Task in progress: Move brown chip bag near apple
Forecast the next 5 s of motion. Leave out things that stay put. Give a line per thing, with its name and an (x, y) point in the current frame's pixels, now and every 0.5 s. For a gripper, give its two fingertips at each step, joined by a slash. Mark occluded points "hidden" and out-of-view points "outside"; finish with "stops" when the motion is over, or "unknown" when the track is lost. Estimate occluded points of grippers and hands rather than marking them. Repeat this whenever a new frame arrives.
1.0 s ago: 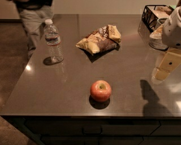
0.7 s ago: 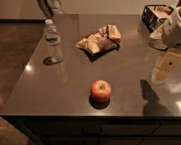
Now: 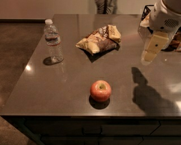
brown chip bag: (100, 40) (100, 40) (100, 40) (100, 40) (100, 40) (100, 40) (100, 41) (100, 40) (101, 39) (110, 37) (118, 42)
robot gripper: (145, 63)/(147, 43) (135, 53)/(138, 35) (126, 50)/(128, 32) (118, 50)/(119, 34) (111, 48)/(112, 33) (105, 50)/(105, 36) (102, 51)/(101, 40) (101, 50)/(100, 43) (101, 45)/(100, 42) (107, 40)/(107, 38) (116, 44)/(115, 42)

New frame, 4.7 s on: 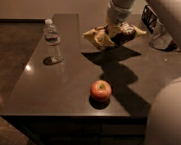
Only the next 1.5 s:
brown chip bag: (113, 36) (121, 44) (129, 53) (134, 60)
robot gripper: (110, 39)/(109, 37) (118, 47)/(118, 45) (127, 54)/(126, 52) (134, 61)/(133, 59)

